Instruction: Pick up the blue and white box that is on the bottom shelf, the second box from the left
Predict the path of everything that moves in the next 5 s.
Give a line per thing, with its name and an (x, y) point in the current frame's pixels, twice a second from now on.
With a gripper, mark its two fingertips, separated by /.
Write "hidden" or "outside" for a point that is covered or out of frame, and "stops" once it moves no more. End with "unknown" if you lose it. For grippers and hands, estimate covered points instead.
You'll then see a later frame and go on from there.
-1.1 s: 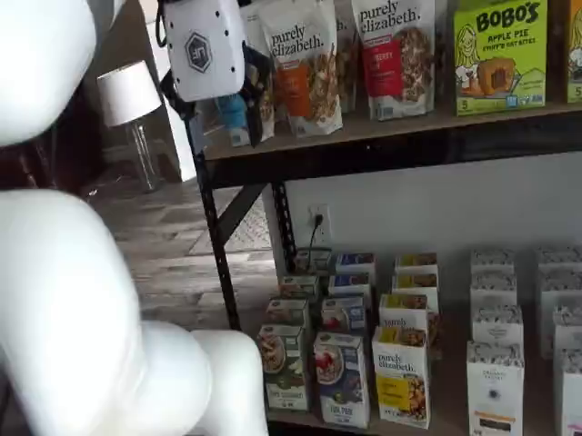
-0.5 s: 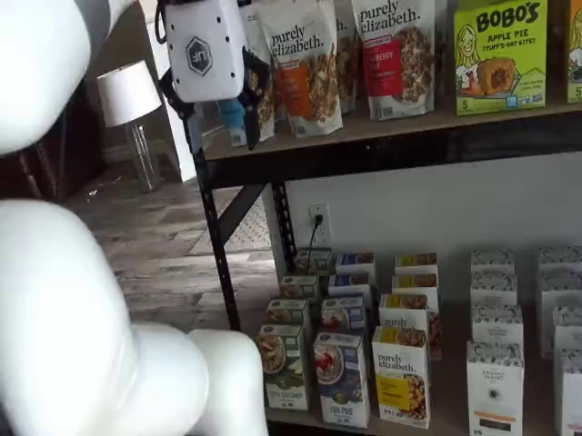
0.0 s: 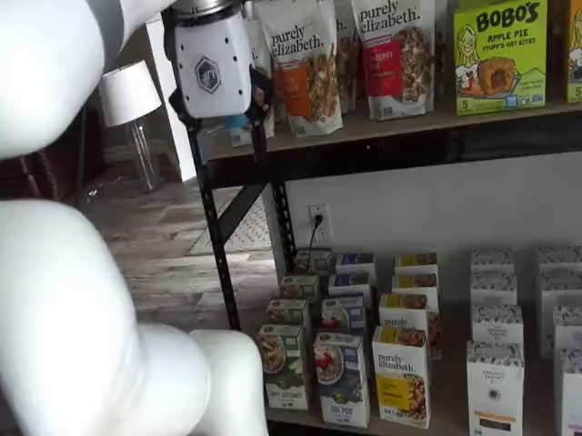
gripper: (207, 157)/(258, 154) (216, 177)/(265, 175) (230, 204)/(277, 200) (242, 229)/(288, 227) (250, 254)/(294, 254) (255, 275)/(297, 275) (263, 286)/(304, 286) (269, 298)/(308, 299) (277, 309)/(315, 309) (279, 312)/(316, 313) (275, 323)/(311, 323)

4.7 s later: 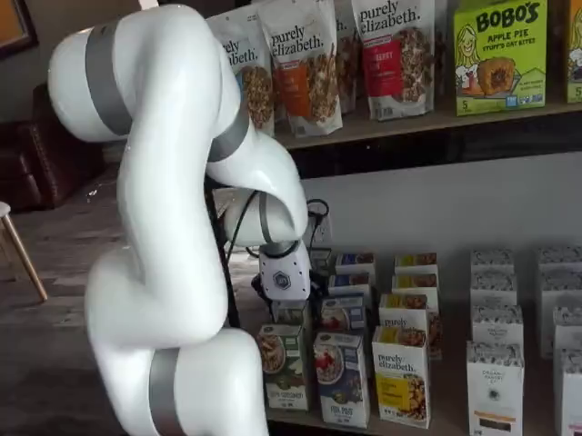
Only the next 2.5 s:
gripper: (279, 315)/(315, 315) (276, 323)/(311, 324) (282, 325)/(316, 325) (292, 331)/(325, 331) (301, 334)/(333, 335) (308, 333)/(340, 333)

